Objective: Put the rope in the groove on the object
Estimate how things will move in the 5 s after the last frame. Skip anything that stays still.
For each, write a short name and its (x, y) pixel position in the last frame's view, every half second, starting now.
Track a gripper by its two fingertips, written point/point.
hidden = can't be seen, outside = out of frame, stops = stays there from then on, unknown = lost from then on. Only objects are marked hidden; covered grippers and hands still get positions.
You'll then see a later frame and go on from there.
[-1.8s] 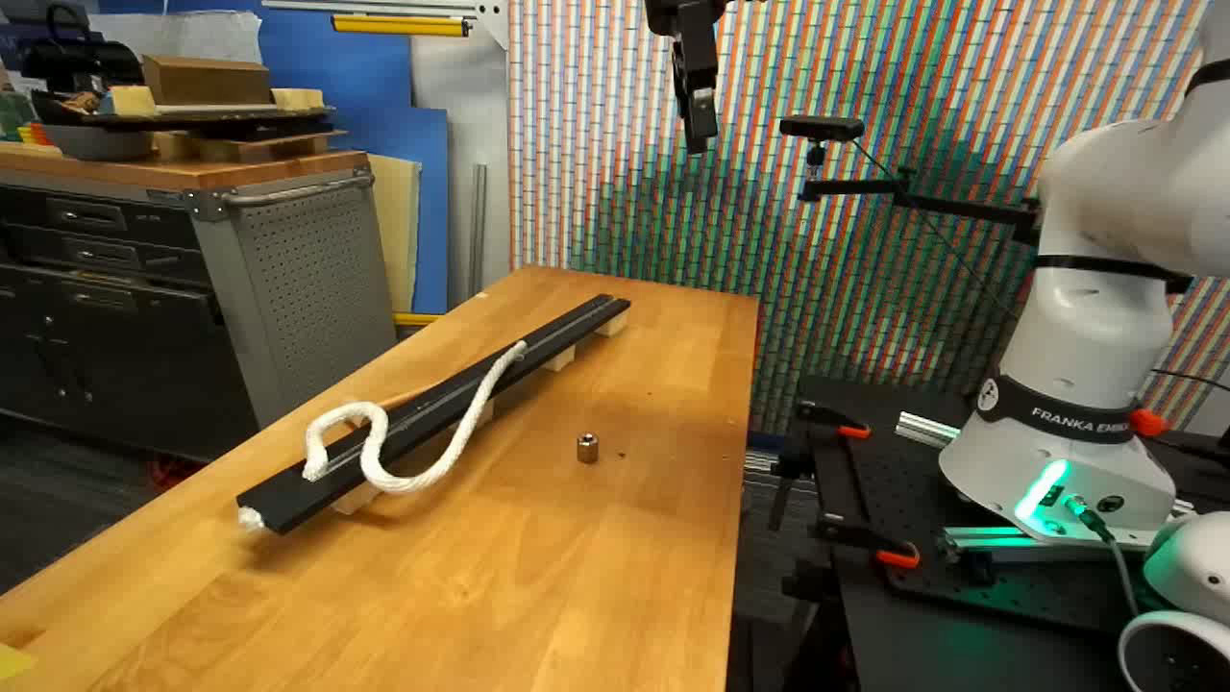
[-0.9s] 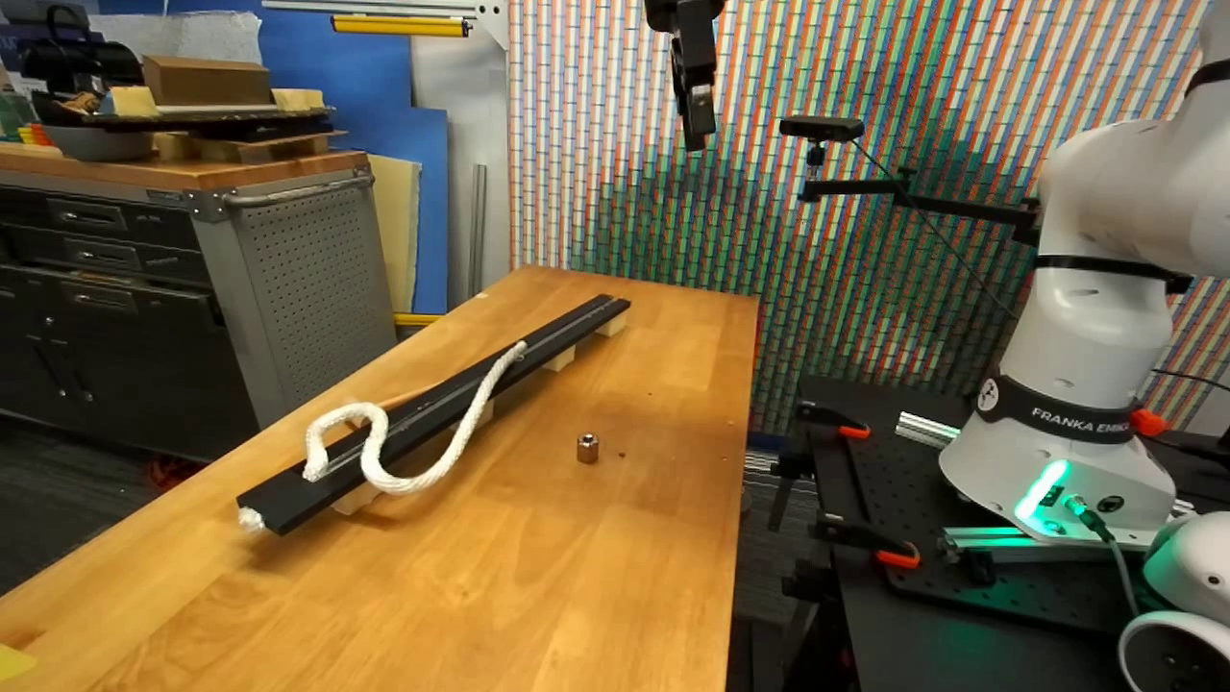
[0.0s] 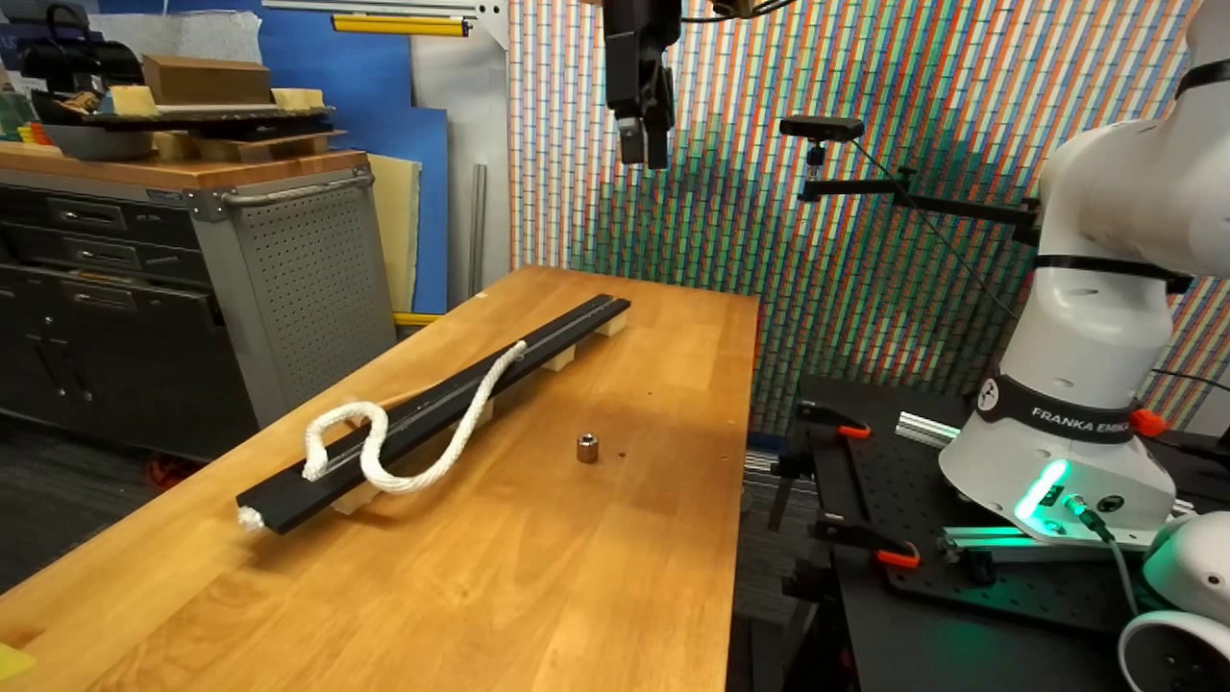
white rope: (411, 432) (411, 432) (411, 432) (411, 432) (411, 432) (411, 432) (411, 432) (411, 432) (417, 429) (424, 424) (432, 419)
gripper: (658, 168)/(636, 165) (597, 210)/(541, 214) (555, 236)/(487, 239) (541, 263)/(476, 264) (534, 292)/(470, 293) (535, 317)/(473, 318) (543, 343)/(482, 346) (542, 357)/(492, 360) (522, 361)/(506, 362) (515, 358)/(509, 358) (533, 338)/(527, 338)

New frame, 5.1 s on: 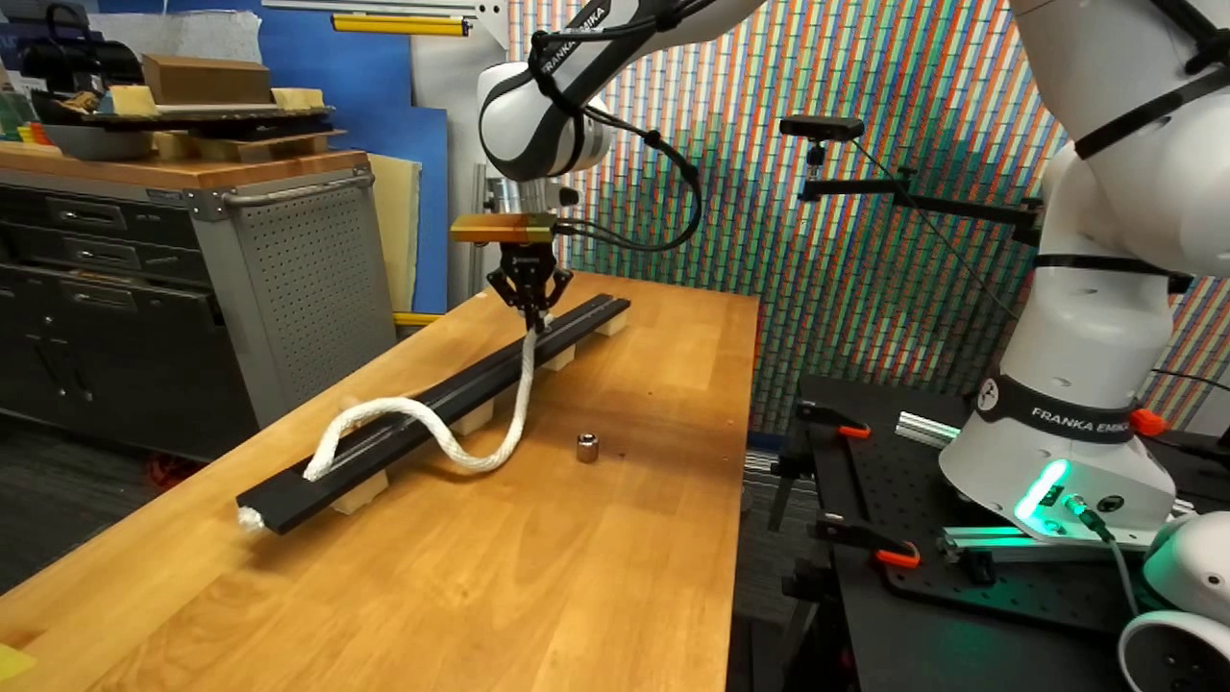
white rope: (434, 417) (440, 407) (446, 396) stops
gripper: (540, 332)/(534, 332) (568, 314)/(563, 313) (593, 304)/(588, 303) (603, 301)/(599, 300) (602, 301)/(598, 300) (605, 304)/(601, 303) (601, 305)/(596, 305) (601, 307)/(596, 306) (607, 307)/(592, 305) (624, 306)/(587, 300) (621, 301)/(579, 293)

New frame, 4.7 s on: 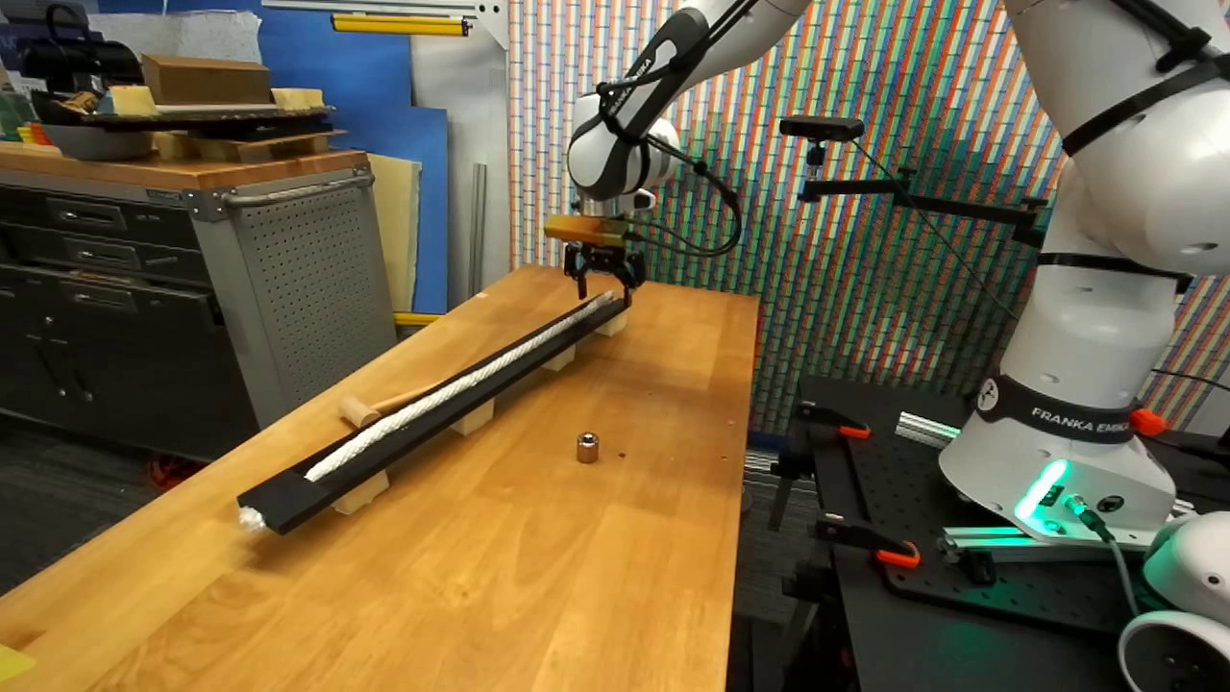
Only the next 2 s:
gripper: (627, 305)/(585, 298) (611, 290)/(568, 281) (576, 243)/(526, 232) (566, 226)/(511, 216) (566, 224)/(511, 214)

